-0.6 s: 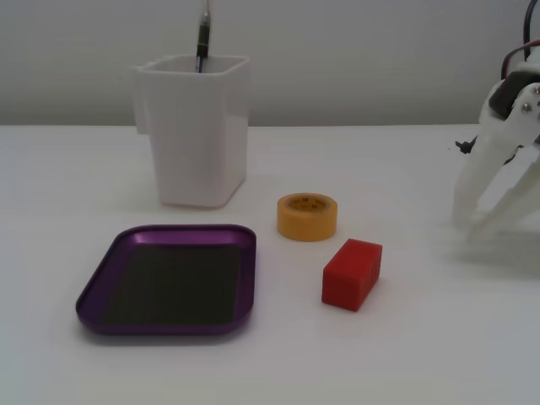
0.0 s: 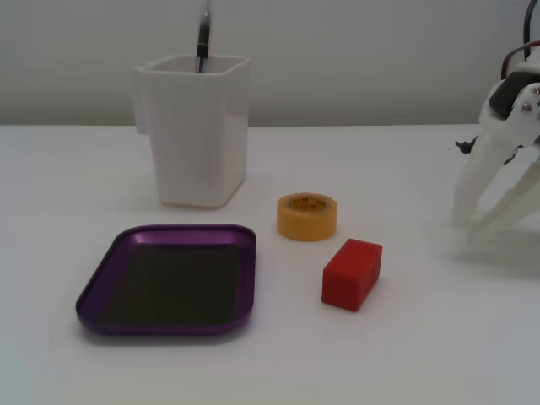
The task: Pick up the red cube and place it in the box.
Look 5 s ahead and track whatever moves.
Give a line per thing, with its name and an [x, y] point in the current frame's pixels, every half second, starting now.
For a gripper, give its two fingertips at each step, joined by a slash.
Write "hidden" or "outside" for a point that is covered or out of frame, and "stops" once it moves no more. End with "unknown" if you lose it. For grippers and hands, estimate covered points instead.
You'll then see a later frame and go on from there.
red block: [352, 274] [352, 274] [352, 274] [354, 270] [359, 259] [365, 248] [320, 153] [229, 181] [180, 254] [169, 272] [162, 283]
gripper: [478, 251]/[477, 250] [438, 163]/[438, 163] [431, 162]/[424, 157] [411, 250]/[355, 234] [400, 295]/[345, 280] [380, 301]/[367, 298] [326, 143]/[314, 135] [237, 240]/[225, 234] [184, 293]/[173, 289] [186, 293]/[167, 286] [164, 199]/[104, 167]

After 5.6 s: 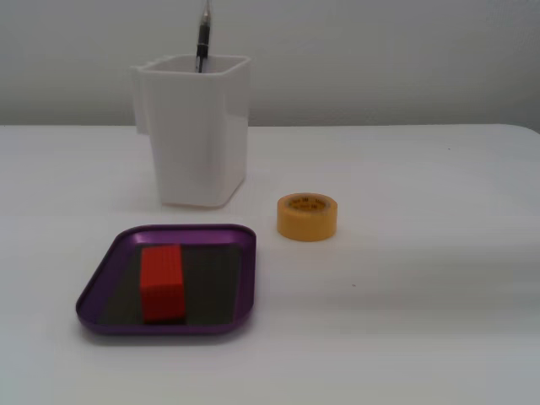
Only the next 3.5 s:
gripper: outside [442, 130]/[392, 100] [456, 240]/[415, 212] [474, 256]/[446, 240] [477, 256]/[475, 254] stops

